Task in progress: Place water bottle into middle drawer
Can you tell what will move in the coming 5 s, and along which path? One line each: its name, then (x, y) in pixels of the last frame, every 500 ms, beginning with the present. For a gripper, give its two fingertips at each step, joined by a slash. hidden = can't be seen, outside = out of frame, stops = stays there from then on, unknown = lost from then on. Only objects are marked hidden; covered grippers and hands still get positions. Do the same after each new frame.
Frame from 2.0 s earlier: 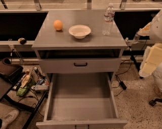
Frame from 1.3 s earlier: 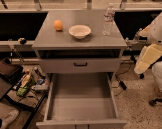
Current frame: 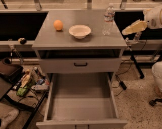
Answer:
clear plastic water bottle: (108, 20) (108, 20) (108, 20) (108, 20) (108, 20) (108, 20) (108, 19) (109, 16) (111, 13) (115, 7) (117, 12)
robot gripper with yellow fingers: (123, 33)/(143, 12) (123, 33)/(143, 12) (116, 29)/(135, 12) (108, 24)/(126, 11) (104, 22)/(121, 12) (102, 20)/(115, 13) (104, 18)/(111, 14) (105, 15)/(113, 11) (106, 13)/(114, 8) (110, 6)/(119, 3) (112, 11)/(123, 7)

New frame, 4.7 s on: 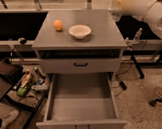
clear plastic water bottle: (118, 2) (117, 17) (108, 34) (96, 54) (84, 73) (80, 75) (71, 83) (63, 92) (59, 98) (59, 100) (59, 103)
robot gripper with yellow fingers: (113, 1)/(123, 0) (111, 16)/(123, 10) (102, 34)/(114, 27) (91, 53)/(100, 47) (79, 73)/(86, 66) (75, 75)/(82, 68) (67, 84)/(72, 76) (59, 95)/(63, 85) (56, 101)/(60, 91) (56, 103)/(60, 93) (56, 105)/(59, 96)

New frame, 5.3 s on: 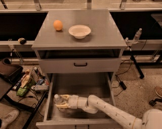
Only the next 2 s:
robot gripper with yellow fingers: (56, 105)/(59, 96) (56, 105)/(60, 95) (55, 105)/(61, 94) (57, 113)/(64, 89) (57, 114)/(64, 88)

